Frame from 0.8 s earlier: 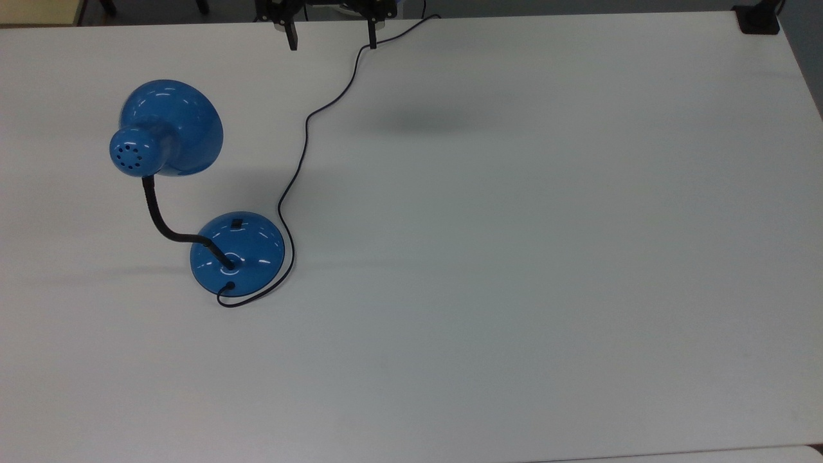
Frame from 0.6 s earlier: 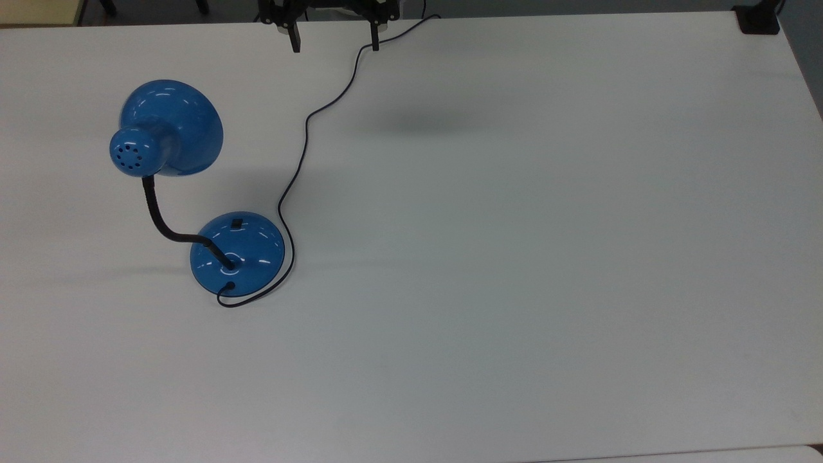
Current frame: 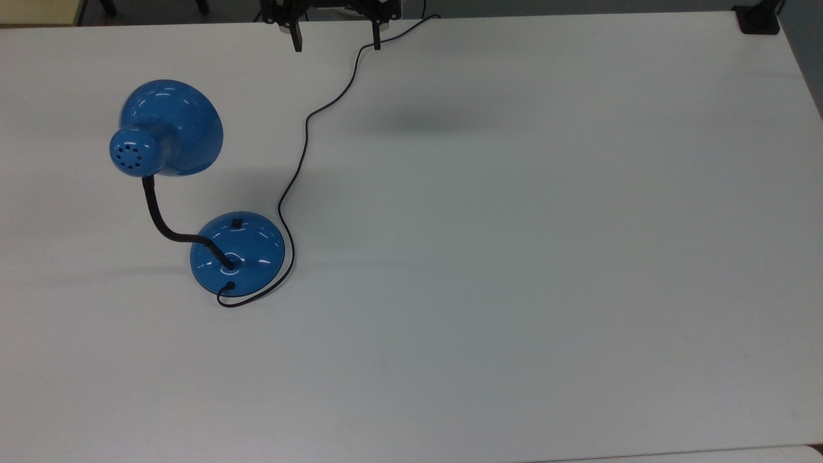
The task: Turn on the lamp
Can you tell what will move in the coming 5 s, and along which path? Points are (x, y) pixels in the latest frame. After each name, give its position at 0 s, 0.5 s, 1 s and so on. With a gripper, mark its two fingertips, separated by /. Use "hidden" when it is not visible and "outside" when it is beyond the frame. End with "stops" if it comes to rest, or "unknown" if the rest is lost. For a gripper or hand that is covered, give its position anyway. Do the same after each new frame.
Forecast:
gripper: (301, 44)/(372, 42) (302, 45)/(373, 43) (305, 44)/(373, 31) (304, 39)/(364, 26) (311, 59)/(322, 56) (293, 135)/(293, 135) (278, 194)/(278, 194) (255, 223)/(256, 223) (232, 221)/(233, 221) stops

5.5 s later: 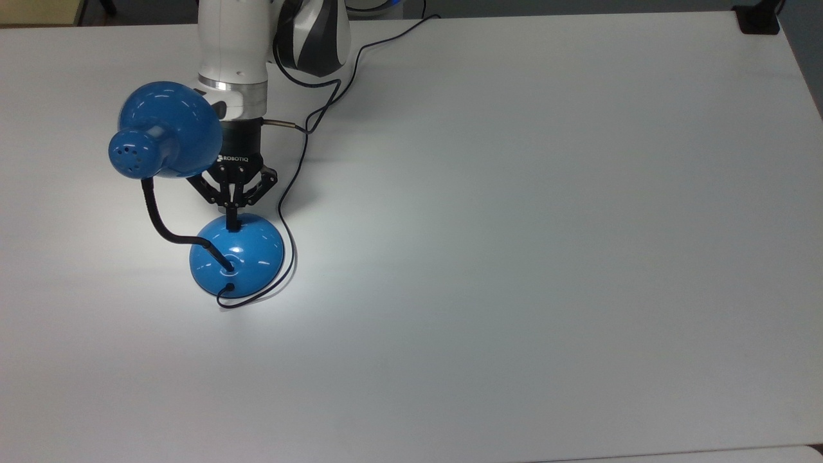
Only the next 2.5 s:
gripper: (231, 229)/(231, 229) (228, 233)/(229, 233) (229, 209)/(229, 209) (263, 164)/(271, 163) (249, 80)/(311, 71) (267, 60)/(338, 58)

